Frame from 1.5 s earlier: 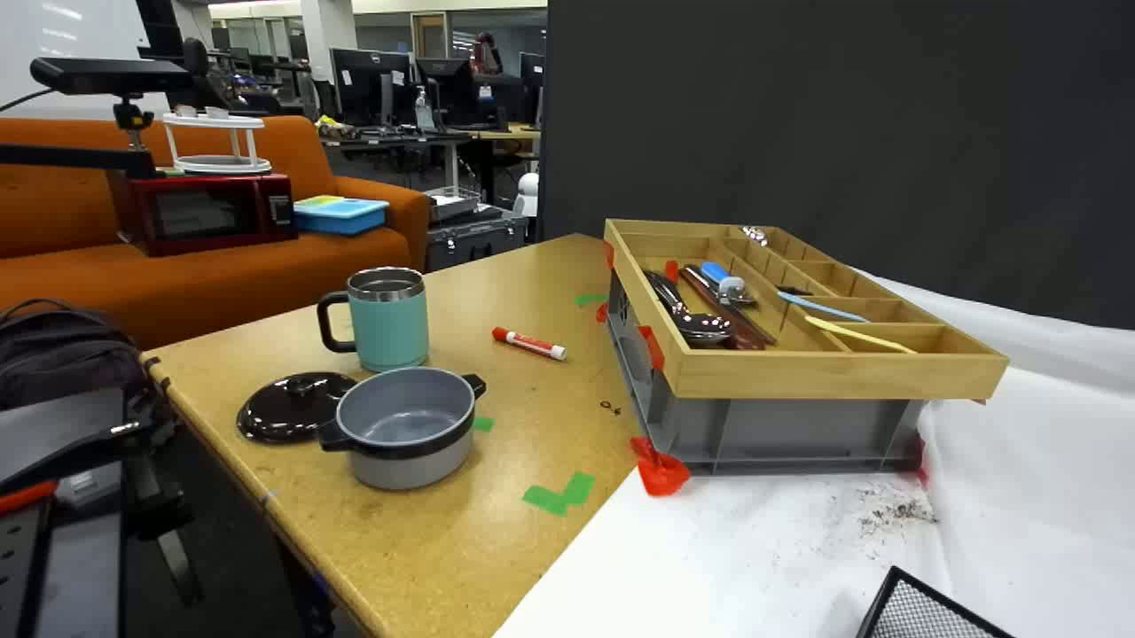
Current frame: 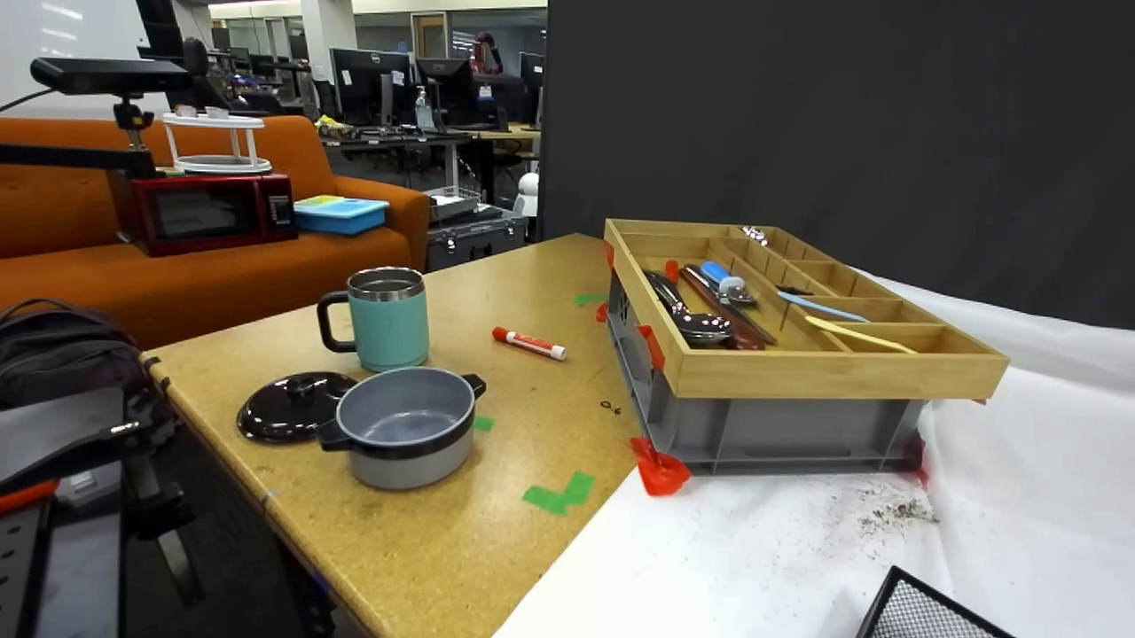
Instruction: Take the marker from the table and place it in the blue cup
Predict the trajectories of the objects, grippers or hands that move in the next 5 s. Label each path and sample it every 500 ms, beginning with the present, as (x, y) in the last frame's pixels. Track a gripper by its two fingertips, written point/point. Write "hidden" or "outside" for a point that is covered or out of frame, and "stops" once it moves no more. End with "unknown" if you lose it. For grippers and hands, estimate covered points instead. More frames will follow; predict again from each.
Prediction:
red and white marker: (528, 344) (528, 344) (528, 344) (528, 344) (528, 344) (528, 344) (528, 344) (528, 344) (528, 344) (528, 317) (528, 287)
black robot gripper: outside outside outside (482, 233)/(519, 208) (489, 264)/(524, 239) (495, 295)/(529, 270) (499, 322)/(530, 297) (497, 339)/(525, 315) (495, 356)/(519, 333) (499, 329)/(516, 310) (503, 295)/(514, 281)

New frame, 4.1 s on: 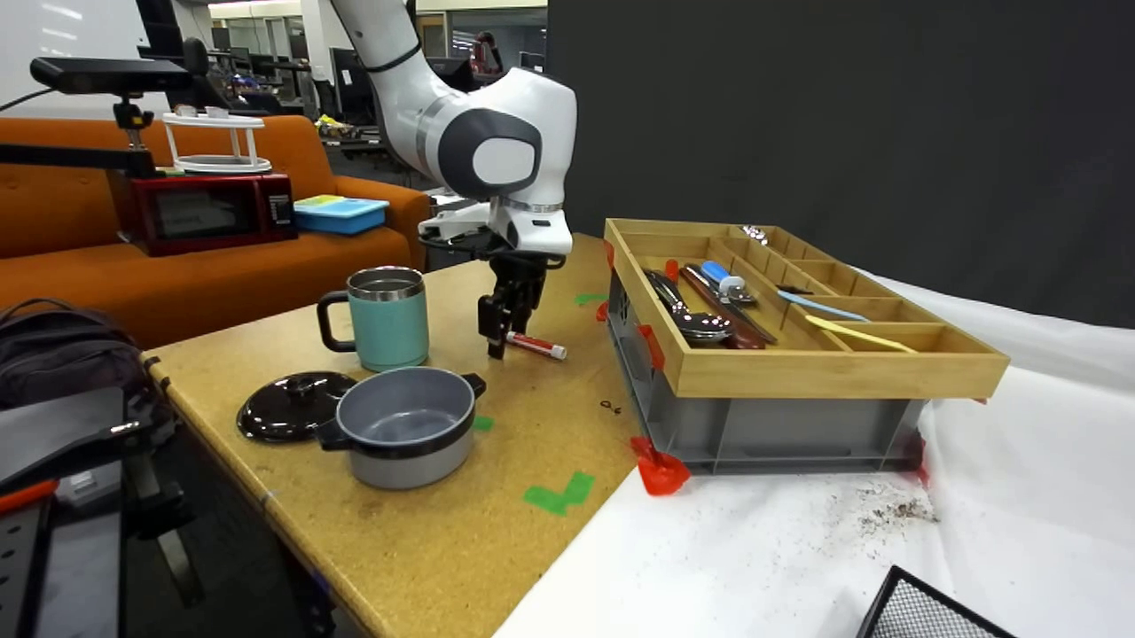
red and white marker: (528, 344) (528, 313) (528, 283) (527, 257) (519, 248) (501, 236) (444, 212) (387, 188) (357, 194) (368, 245) (379, 295)
black robot gripper: (495, 358)/(518, 335) (499, 324)/(516, 306) (504, 291)/(514, 277) (505, 262)/(511, 251) (497, 251)/(503, 242) (478, 237)/(485, 228) (420, 209)/(427, 199) (361, 180)/(370, 170) (332, 175)/(341, 163) (345, 206)/(356, 191) (358, 238)/(372, 218)

